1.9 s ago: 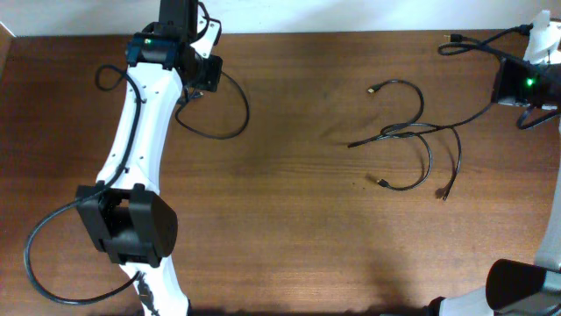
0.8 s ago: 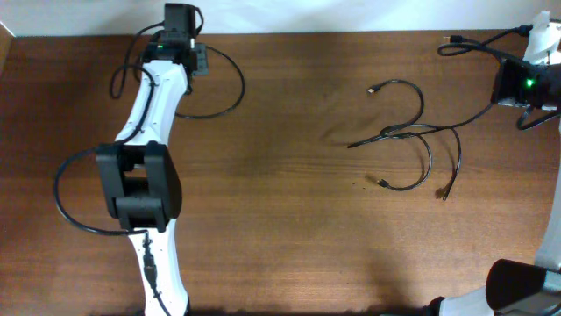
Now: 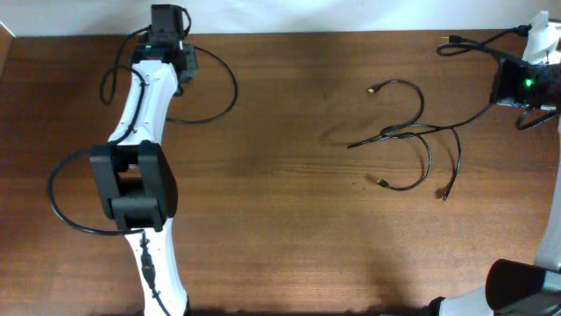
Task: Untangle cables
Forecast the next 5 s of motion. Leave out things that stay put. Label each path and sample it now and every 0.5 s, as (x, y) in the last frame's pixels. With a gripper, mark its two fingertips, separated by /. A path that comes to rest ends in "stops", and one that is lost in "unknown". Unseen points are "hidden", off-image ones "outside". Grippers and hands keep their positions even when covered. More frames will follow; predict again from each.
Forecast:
black cable with silver plug: (403, 135) (403, 135) (403, 135) (403, 135) (407, 136) (411, 137) (416, 142) (416, 149) (401, 135) (368, 118) (298, 121)
black cable with gold plugs: (440, 119) (438, 120) (438, 120) (438, 120) (446, 124) (455, 127) (463, 129) (466, 127) (458, 113) (414, 100) (316, 101)
robot's left gripper: (175, 67)/(175, 67) (170, 75)/(210, 72) (274, 76)/(316, 90) (339, 130)/(377, 157) (339, 141)/(374, 168) (338, 148)/(373, 175) (366, 168)/(395, 200) (394, 155)/(419, 188) (388, 170)/(388, 170) (323, 105)/(324, 106) (214, 103)/(215, 103)
robot's right gripper: (498, 84)/(499, 84) (496, 84)/(496, 84) (496, 84)/(496, 84) (496, 82)/(496, 82) (482, 93)/(482, 93) (493, 92)/(494, 92) (506, 99)/(506, 99) (506, 100)/(506, 100) (506, 99)/(506, 99) (526, 71)/(526, 71) outside

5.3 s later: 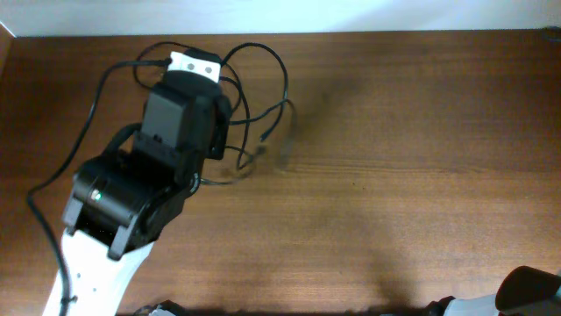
black cable with silver plug: (238, 132) (268, 128) (299, 114) (316, 119) (324, 137) (329, 137) stops
black cable with gold plugs: (254, 101) (284, 107) (310, 101) (320, 112) (320, 136) (323, 140) (347, 148) (353, 150) stops
robot's left gripper: (194, 104)/(194, 104) (237, 90)/(237, 90) (265, 76)/(265, 76) (334, 123)/(358, 133) (261, 75)/(308, 85) (263, 90)/(309, 99) (285, 142)/(324, 157) (288, 102)/(331, 119) (262, 85)/(308, 101) (181, 68)/(237, 67) (180, 69)/(236, 68)
robot's right gripper: outside (449, 84)/(477, 85) (434, 94)/(463, 94) (434, 94)/(463, 93) (434, 94)/(463, 93) (434, 94)/(463, 94) (434, 95)/(463, 94) (412, 99)/(440, 96) (354, 123)/(377, 117) (346, 128)/(370, 121) (332, 146)/(355, 129)

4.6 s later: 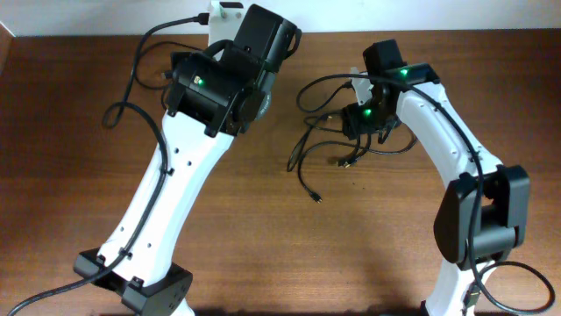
black cable with gold plugs: (353, 150) (353, 150) (353, 150) (352, 151) (380, 143) (443, 129) (450, 132) (434, 137) (424, 141) (419, 144) (419, 144)
robot's left gripper: (181, 68)/(237, 67) (179, 71)/(235, 71) (178, 72)/(234, 72) (178, 72)/(234, 72) (181, 74)/(237, 74) (183, 75)/(239, 75) (188, 76)/(244, 77) stops
robot's right gripper: (344, 131)/(369, 125) (332, 145)/(353, 126) (330, 140)/(348, 117) (338, 134)/(338, 134) (410, 53)/(410, 53) (547, 50)/(547, 50) (522, 61)/(523, 61) (481, 77)/(481, 77) (453, 103)/(463, 104) (448, 85)/(481, 88) (408, 101)/(445, 93)

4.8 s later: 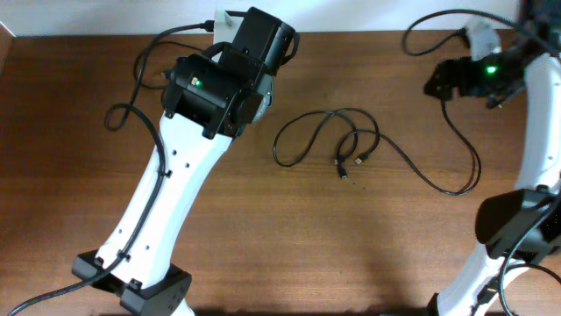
black cable with gold plugs: (419, 144) (419, 144) (419, 144) (419, 144) (419, 144) (419, 144) (418, 149) (446, 130) (473, 110) stops
robot's left gripper: (190, 77)/(245, 79) (190, 78)/(245, 82) (195, 79)/(249, 83) (186, 80)/(239, 85) (172, 80)/(229, 82) (160, 78)/(221, 77) (156, 78)/(217, 79) (145, 79)/(209, 78) stops
robot's right gripper: (425, 90)/(461, 87) (401, 126)/(436, 120) (456, 14)/outside (414, 103)/(460, 88) (386, 159)/(422, 155) (378, 169)/(412, 164) (406, 166)/(407, 166) (421, 145)/(421, 145) (523, 128)/(523, 128) (529, 144)/(529, 144) (531, 132)/(531, 132)

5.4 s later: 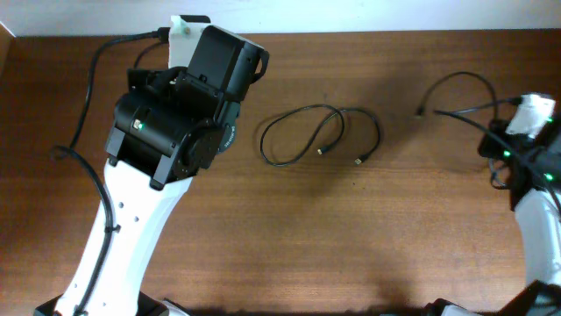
black cable with gold plugs: (473, 116) (486, 95) (499, 74) (491, 79) (484, 101) (498, 112) (508, 116) stops
robot's right gripper: (494, 123)/(494, 123) (502, 157)/(502, 157) (524, 87)/(524, 87) (495, 68)/(495, 68) (493, 95)/(493, 95) (499, 103)/(525, 117) (502, 97)/(534, 114) (558, 125)/outside outside (540, 155)/outside (547, 98)/outside

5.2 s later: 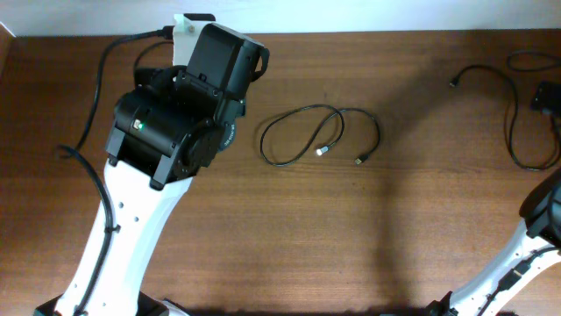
black cable with gold plugs: (510, 117) (510, 117) (508, 114) (503, 98) (486, 81) (458, 77) (429, 74) stops
robot's left gripper: (154, 82)/(217, 81) (155, 81)/(218, 80) (156, 81)/(219, 81) (156, 81)/(219, 81) (156, 83)/(219, 83) (154, 86)/(217, 87) (154, 86)/(217, 87) (154, 86)/(217, 87) (154, 85)/(217, 88) (156, 88)/(219, 92) (157, 90)/(219, 94)
robot's right gripper: (540, 99)/outside (559, 116)/outside (555, 139)/outside outside (491, 74)/(492, 74) (463, 66)/(463, 66) (420, 61)/(436, 61) (405, 77)/(440, 76) (369, 60)/(411, 49) (338, 104)/(376, 90) (329, 118)/(363, 106)

